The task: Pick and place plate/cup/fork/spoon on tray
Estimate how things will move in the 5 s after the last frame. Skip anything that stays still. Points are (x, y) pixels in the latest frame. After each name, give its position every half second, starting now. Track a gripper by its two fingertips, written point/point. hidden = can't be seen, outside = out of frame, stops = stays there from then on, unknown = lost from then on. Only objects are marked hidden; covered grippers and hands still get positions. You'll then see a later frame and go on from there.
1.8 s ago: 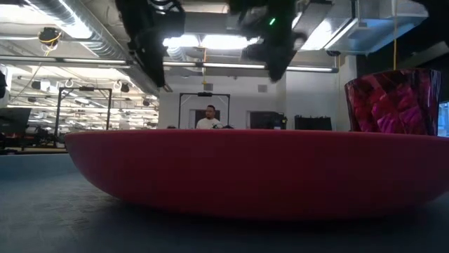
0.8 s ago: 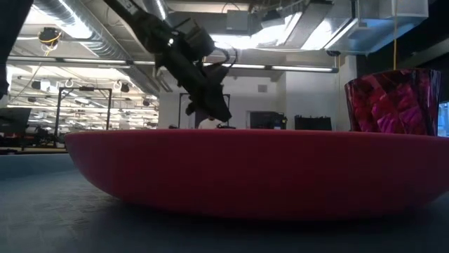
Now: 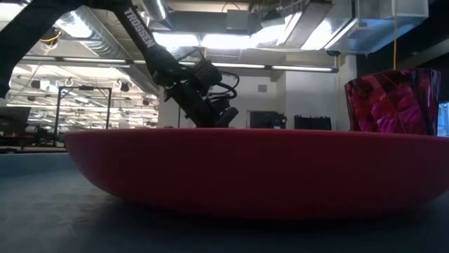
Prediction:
robot's left gripper: (231, 148)/(235, 147) (247, 139)/(251, 138) (248, 120)/(254, 118) (250, 137)/(257, 135) (256, 149)/(262, 147) (260, 149)/(266, 147) (265, 150)/(269, 149) (261, 117)/(260, 118) (255, 121)/(253, 123) (257, 136)/(254, 138) (261, 150)/(258, 152)

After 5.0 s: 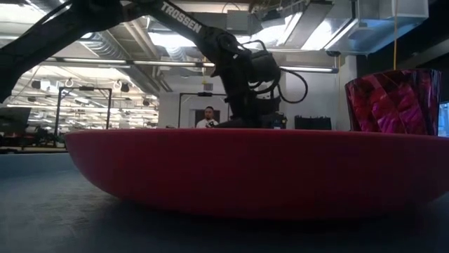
robot's left gripper: (261, 150)/(258, 152) (260, 146)/(261, 148) (262, 148)/(268, 147) (265, 149)/(271, 147) (259, 123)/(266, 121) (236, 47)/(241, 44) (212, 11)/(217, 7) outside outside stops
robot's right gripper: outside outside outside outside outside (325, 4)/(330, 8) (276, 62)/(280, 64) (251, 109)/(256, 110) (251, 140)/(257, 141) (264, 150)/(269, 149) (265, 159)/(270, 158)

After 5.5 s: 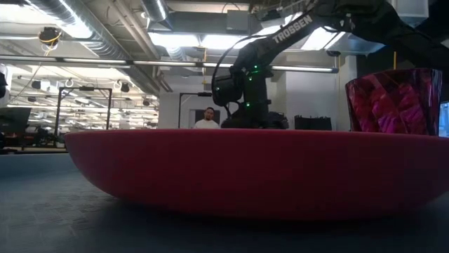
robot's left gripper: outside outside outside (160, 2)/outside (195, 62)/(198, 58) (209, 127)/(214, 123) (214, 144)/(218, 142) (218, 153)/(222, 151) (219, 156)/(223, 155) (222, 159)/(223, 159) (223, 149)/(223, 149)
robot's right gripper: (259, 162)/(264, 161) (249, 162)/(254, 162) (233, 160)/(238, 161) (229, 107)/(234, 109) (262, 17)/(264, 21) (279, 1)/(281, 6) (280, 6)/(283, 11) stops

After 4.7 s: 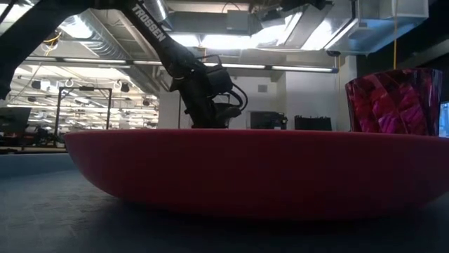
fork with orange handle: hidden (236, 130) (225, 111) (210, 89) (179, 63) (50, 33) (37, 89) (47, 132) (56, 176) (60, 180) (72, 177)
robot's left gripper: (223, 159)/(223, 158) (224, 133)/(224, 133) (206, 93)/(206, 93) (194, 69)/(194, 69) (169, 49)/(169, 49) (76, 28)/(76, 28) (80, 79)/(80, 79) (88, 117)/(88, 117) (125, 139)/(125, 139) (125, 157)/(125, 157) (140, 166)/(137, 165)

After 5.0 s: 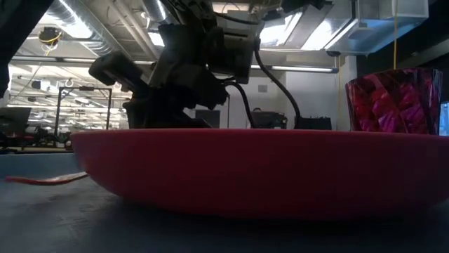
fork with orange handle: (72, 177) (79, 186) stops
robot's left gripper: (140, 166)/(137, 165) (151, 147)/(146, 144) (171, 95)/(169, 92) (156, 76)/(158, 76) (122, 109)/(125, 110) (107, 128)/(110, 130) (101, 144)/(104, 145) (92, 152)/(95, 153) (97, 153)/(100, 154) (94, 159)/(98, 160) (95, 163)/(96, 163)

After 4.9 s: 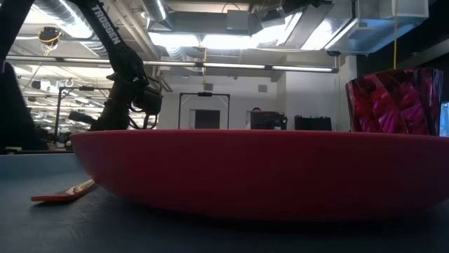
spoon with orange handle: hidden hidden (98, 152) (95, 142) (76, 114) (57, 128) (40, 153) (32, 174) stops
robot's left gripper: (96, 163)/(97, 163) (101, 155)/(101, 155) (101, 151)/(101, 151) (100, 144)/(100, 144) (85, 121)/(85, 121) (73, 107)/(73, 107) (36, 154)/(36, 154) (34, 164)/(42, 164) (89, 122)/(95, 121) (71, 82)/(74, 81) (63, 79)/(63, 79)
robot's right gripper: (283, 9)/(284, 12) (283, 8)/(284, 12) (283, 8)/(284, 12) (283, 8)/(284, 12) (283, 8)/(284, 12) (283, 8)/(284, 12) (283, 8)/(284, 12) (283, 8)/(284, 12) (286, 5)/(287, 8) outside (394, 4)/(394, 4)

